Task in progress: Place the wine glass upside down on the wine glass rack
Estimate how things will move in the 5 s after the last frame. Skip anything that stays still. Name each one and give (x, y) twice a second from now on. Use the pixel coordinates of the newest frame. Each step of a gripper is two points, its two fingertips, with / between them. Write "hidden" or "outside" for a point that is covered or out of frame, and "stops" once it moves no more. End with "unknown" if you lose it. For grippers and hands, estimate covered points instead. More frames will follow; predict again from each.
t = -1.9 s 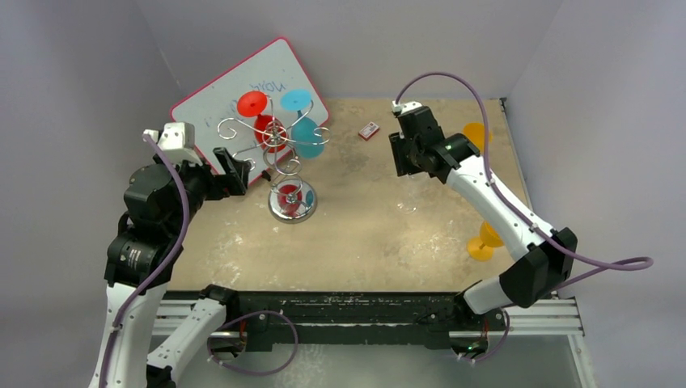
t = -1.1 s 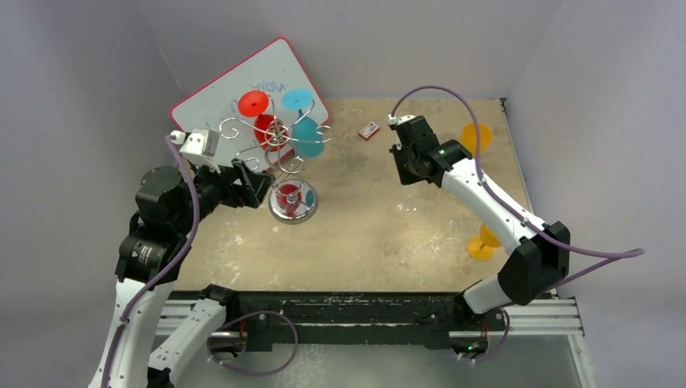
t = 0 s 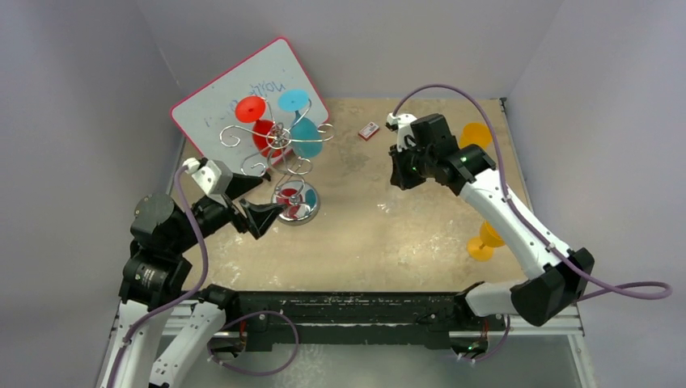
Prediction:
clear long-stem wine glass: (397, 195) (356, 214) (338, 225) (333, 220) (329, 215) (327, 213) (324, 211) (319, 208) (313, 202) (302, 183) (240, 116)
robot's left gripper: (263, 178)/(286, 202) (269, 189)/(286, 224) (277, 207)/(285, 245) (281, 217)/(286, 254) (286, 224)/(287, 257) (289, 230)/(288, 254) (292, 238)/(291, 248) (290, 246)/(289, 249) (287, 245)/(287, 248) (283, 230)/(283, 232) (252, 157)/(254, 159)
robot's right gripper: (393, 180)/(393, 180) (371, 199)/(371, 199) (369, 210)/(368, 210) (364, 199)/(364, 199) (358, 191)/(357, 191) (357, 190)/(357, 190) (351, 186)/(350, 186) (348, 177)/(342, 172) (350, 167)/(339, 156) (359, 167)/(347, 149) (364, 178)/(357, 155)

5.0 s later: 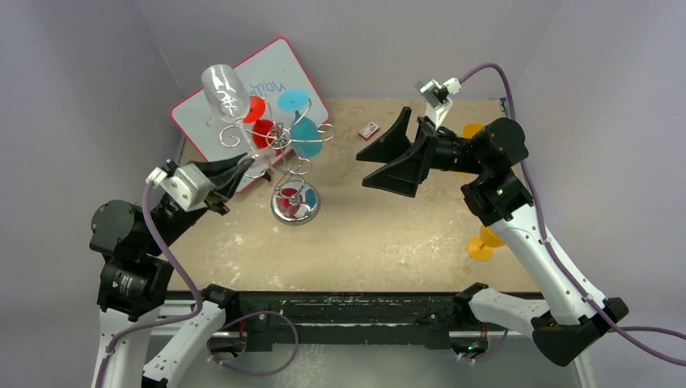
clear long-stem wine glass: (235, 110) (204, 122) (213, 137) (236, 151) (249, 146) (249, 140) (244, 136) (238, 136) (234, 139) (233, 146) (234, 155)
robot's left gripper: (250, 154)/(252, 156) (207, 123)/(209, 123) (213, 143)/(214, 142) (236, 152)/(236, 151) (246, 138)/(247, 137) (243, 130)/(243, 128) (237, 125)/(238, 124) (229, 126)/(230, 125) (226, 130)/(226, 129) (225, 136)/(226, 135) (229, 143)/(230, 141)
robot's right gripper: (363, 179)/(357, 155) (364, 185)/(359, 160) (362, 188)/(359, 164) (363, 191)/(361, 166) (365, 194)/(363, 167) stops

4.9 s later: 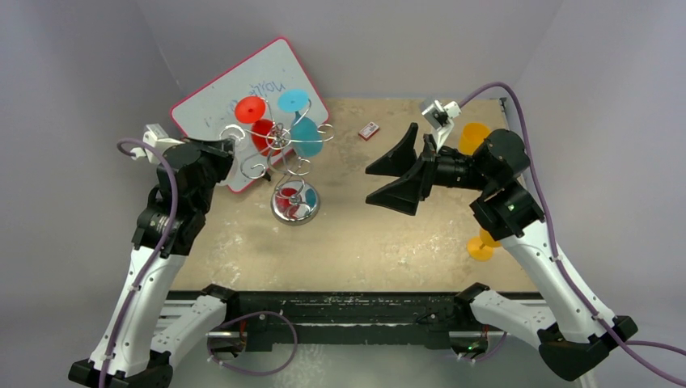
orange wine glass: (490, 236) (490, 236) (490, 236) (490, 236) (490, 236) (490, 236) (490, 236) (489, 235) (487, 229) (484, 215) (467, 201)
robot's left gripper: (228, 143)/(229, 141) (228, 149)/(230, 144) (221, 158)/(227, 148) (205, 164)/(222, 143) (214, 163)/(240, 150) (215, 166)/(245, 156) (212, 168)/(241, 157) (214, 170)/(243, 160) (212, 170)/(241, 160) (204, 168)/(233, 158) (219, 161)/(249, 162)
robot's right gripper: (367, 196)/(366, 169) (366, 193)/(366, 167) (362, 187)/(366, 165) (369, 152)/(392, 155) (399, 160)/(429, 174) (452, 178)/(466, 188) (489, 194)/(500, 205) (490, 204)/(498, 213) (492, 207)/(492, 207) (490, 195)/(490, 195) (474, 184)/(475, 184)

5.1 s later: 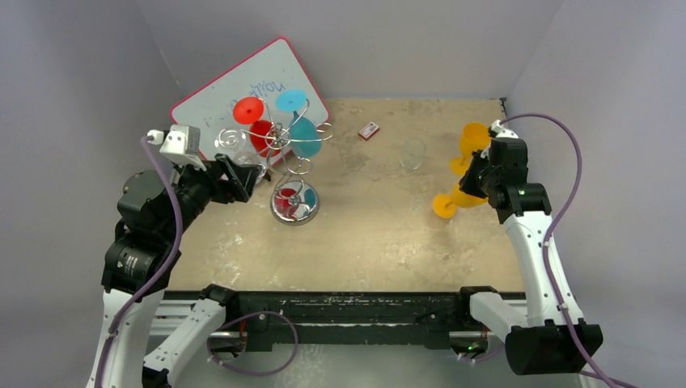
orange wine glass: (462, 197) (398, 197) (367, 209) (351, 209) (339, 206) (330, 203) (326, 206) (318, 205) (304, 188) (265, 148) (196, 125)
robot's left gripper: (230, 161)/(259, 165) (252, 167)/(276, 179) (262, 173)/(283, 197) (277, 200)/(286, 236) (283, 215)/(286, 247) (289, 224)/(288, 246) (288, 233)/(287, 249) (287, 245)/(287, 246) (285, 245)/(285, 246) (269, 193)/(270, 194) (204, 157)/(205, 158)
robot's right gripper: (461, 181)/(462, 181) (408, 187)/(409, 187) (390, 196)/(390, 196) (384, 201)/(384, 200) (364, 187)/(364, 187) (358, 184)/(357, 184) (353, 182)/(353, 182) (349, 180)/(347, 178) (362, 173)/(363, 161) (362, 171)/(366, 155) (360, 170)/(366, 155)

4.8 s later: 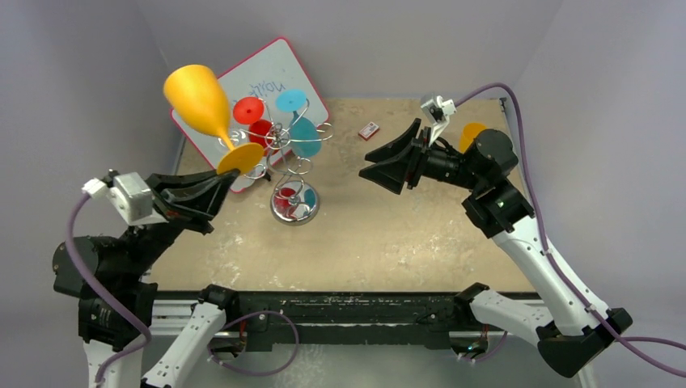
orange wine glass: (209, 116) (169, 144) (216, 177) (237, 183) (257, 187) (263, 181) (260, 174) (253, 171) (245, 173) (250, 181) (254, 193)
robot's left gripper: (236, 166)/(237, 167) (185, 156)/(186, 155) (228, 192)/(229, 191) (251, 196)/(251, 195) (264, 177)/(264, 176) (269, 171)/(269, 170) (267, 165)/(268, 164) (260, 162)/(260, 161) (251, 164)/(252, 163) (254, 174)/(255, 173) (263, 179)/(264, 177)
robot's right gripper: (360, 170)/(365, 155) (362, 169)/(368, 155) (364, 172)/(370, 157) (370, 176)/(377, 158) (370, 186)/(381, 157) (371, 186)/(382, 157) (371, 186)/(382, 158) (371, 186)/(382, 158) (370, 186)/(382, 158) (370, 185)/(383, 157) (369, 178)/(387, 158)

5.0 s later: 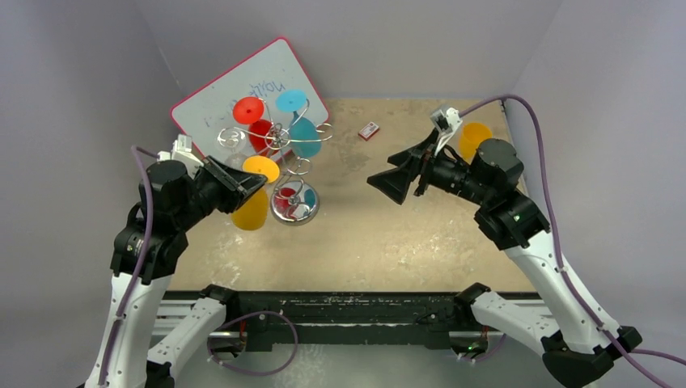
clear short-stem glass: hidden (413, 156) (413, 156) (413, 156) (413, 156) (413, 156) (416, 165) (396, 181) (368, 198) (356, 215) (346, 227)
robot's left gripper: (263, 180)/(265, 177) (249, 184)/(260, 171) (207, 182)/(232, 165) (187, 180)/(221, 167) (201, 181)/(236, 175) (208, 186)/(241, 184) (209, 185)/(242, 191) (208, 181)/(242, 193) (211, 181)/(247, 202) (254, 184)/(278, 213) (274, 199)/(286, 238)
robot's right gripper: (369, 176)/(388, 157) (386, 150)/(418, 147) (388, 139)/(414, 137) (401, 139)/(409, 137) (401, 143)/(408, 142) (403, 150)/(405, 150) (406, 158)/(407, 158) (394, 170)/(395, 170) (375, 190)/(375, 190) (373, 209)/(373, 208) (359, 215)/(359, 215)

